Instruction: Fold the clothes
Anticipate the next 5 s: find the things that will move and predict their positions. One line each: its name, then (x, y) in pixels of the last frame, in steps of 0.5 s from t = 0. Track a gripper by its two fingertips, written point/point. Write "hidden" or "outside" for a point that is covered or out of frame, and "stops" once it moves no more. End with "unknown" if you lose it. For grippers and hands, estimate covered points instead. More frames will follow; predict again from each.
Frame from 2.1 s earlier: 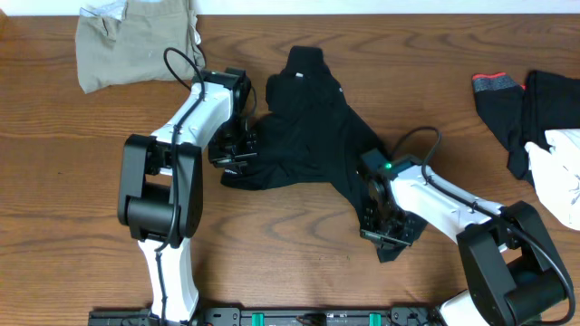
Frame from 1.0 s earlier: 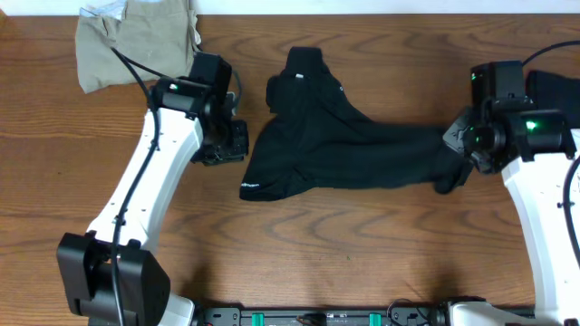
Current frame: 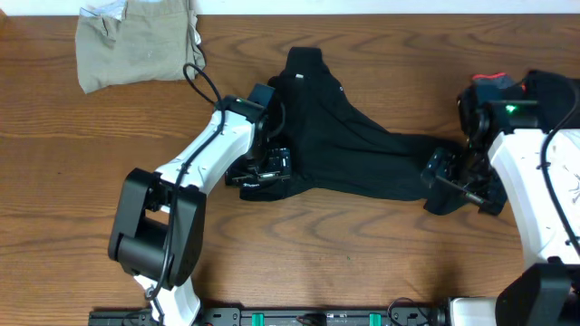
black T-shirt: (333, 148) (333, 148) (333, 148) (333, 148) (333, 148) (335, 148) (329, 151) (309, 160) (296, 165) stops
robot's left gripper: (244, 183)/(283, 179) (245, 192)/(282, 185) (240, 191)/(275, 182) (234, 187)/(269, 179) (240, 188)/(269, 181) (253, 188)/(261, 186) (254, 189)/(255, 189) (210, 153)/(211, 153) (198, 149)/(199, 149) stops
robot's right gripper: (433, 185)/(478, 210) (419, 193)/(459, 218) (418, 195)/(459, 220) (417, 202)/(458, 226) (414, 205)/(456, 229) (417, 204)/(458, 228) (417, 192)/(457, 215) (407, 189)/(447, 210) (363, 220)/(405, 228) (338, 259)/(382, 264) (329, 242)/(372, 252)

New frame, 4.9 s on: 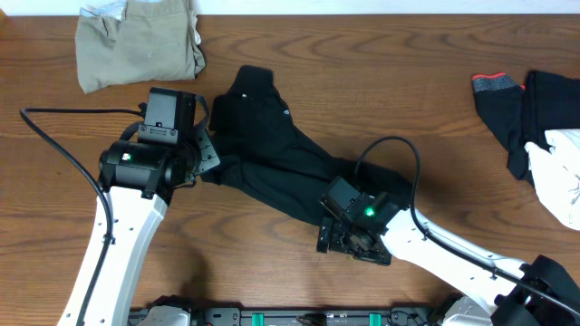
black T-shirt: (296, 165) (296, 165) (296, 165) (296, 165) (296, 165) (294, 163) (288, 162) (298, 189) (286, 204) (297, 192) (330, 136)
robot's left gripper: (197, 153)/(198, 152) (197, 153)/(198, 153) (197, 153)/(198, 153) (197, 153)/(198, 153) (197, 153)/(198, 153) (196, 154)/(197, 154) (182, 149)/(183, 149) (143, 153)/(145, 153) (109, 184)/(110, 184) (131, 147)/(132, 146) (211, 30)/(212, 29)
robot's right gripper: (326, 244)/(368, 254) (336, 246)/(379, 255) (338, 238)/(380, 245) (340, 238)/(382, 244) (355, 236)/(372, 239) (378, 237)/(378, 237) (401, 184)/(401, 184) (444, 156)/(444, 156) (484, 155)/(484, 155) (487, 142)/(487, 142) (457, 74)/(457, 74)

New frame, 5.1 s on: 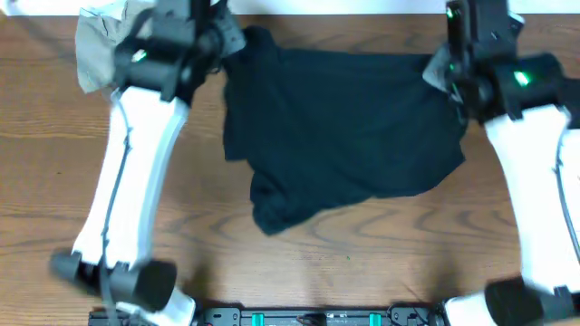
robot's left gripper: (220, 23)/(221, 23) (221, 58)/(260, 44) (193, 100)/(242, 88) (228, 166)/(273, 159) (242, 186)/(284, 179) (250, 204)/(288, 197) (260, 199)/(287, 194) (266, 199)/(281, 196) stops
robot's right gripper: (453, 68)/(454, 69) (413, 67)/(455, 84) (432, 104)/(482, 121) (424, 146)/(473, 159) (441, 157)/(484, 176) (440, 154)/(483, 173) (440, 152)/(483, 170) (437, 154)/(479, 169) (450, 154)/(483, 171) (442, 153)/(472, 169) (446, 154)/(466, 165)

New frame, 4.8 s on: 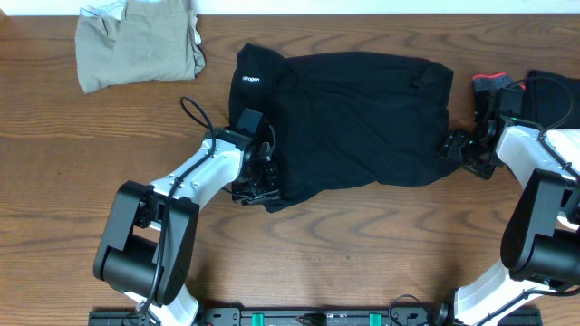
black T-shirt: (341, 124) (341, 124) (340, 126) (343, 154) (350, 179) (348, 147) (340, 96) (330, 40) (322, 136) (319, 165) (319, 168)
robot's left gripper: (265, 200)/(281, 197) (267, 201)/(278, 199) (268, 203)/(269, 203) (261, 164)/(262, 164) (220, 162)/(222, 163) (227, 63)/(228, 63) outside (190, 24)/(191, 23) (215, 152)/(216, 152) (218, 186)/(234, 183) (215, 184)/(248, 180)
robot's right gripper: (445, 152)/(469, 165) (450, 157)/(462, 164) (456, 169)/(456, 169) (498, 135)/(498, 135) (561, 143)/(561, 143) (574, 68)/(574, 68) outside (511, 55)/(511, 55) (482, 146)/(482, 146) (463, 184)/(473, 188) (454, 171)/(480, 180)

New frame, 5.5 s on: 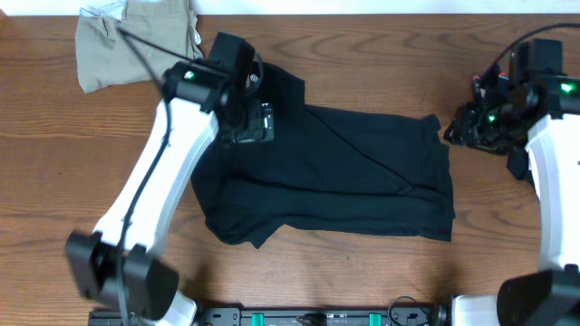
black T-shirt: (319, 168) (319, 168) (319, 168) (319, 168) (319, 168) (320, 162) (321, 150) (322, 139) stops
robot's left gripper: (225, 135)/(267, 132) (229, 132)/(260, 130) (234, 135)/(263, 133) (240, 139)/(267, 137) (243, 131)/(270, 128) (248, 109)/(274, 107) (244, 85)/(270, 84) (209, 70)/(248, 65) (171, 97)/(222, 89) (191, 171)/(238, 161) (212, 182)/(252, 172)
robot's right gripper: (447, 135)/(468, 140) (431, 133)/(431, 133) (411, 136)/(411, 136) (409, 137)/(409, 137) (409, 132)/(409, 132) (413, 110)/(413, 110) (444, 98)/(444, 98) (480, 83)/(500, 92) (500, 87)/(554, 114) (443, 150)/(496, 168) (408, 182)/(450, 200)

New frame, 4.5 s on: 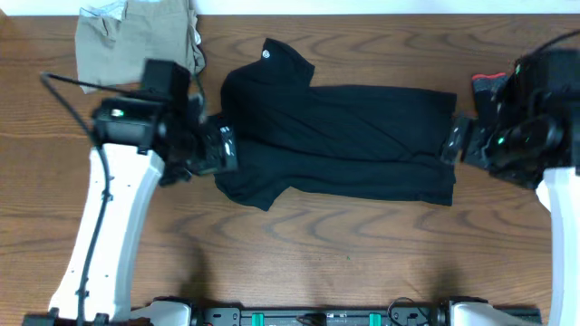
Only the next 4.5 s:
robot's left gripper: (191, 171)/(238, 161) (212, 182)/(252, 172) (219, 190)/(257, 180) (236, 185)/(242, 183) (236, 176)/(237, 176) (238, 157)/(239, 156) (238, 155)/(239, 155) (238, 155)/(239, 155) (239, 141)/(240, 141) (240, 121)/(243, 121)
robot's right gripper: (443, 150)/(496, 168) (408, 182)/(450, 200) (403, 190)/(441, 209) (404, 188)/(443, 208) (408, 183)/(447, 202) (406, 179)/(444, 198) (406, 171)/(441, 189) (411, 164)/(438, 185) (429, 164)/(433, 166) (435, 162)/(435, 162)

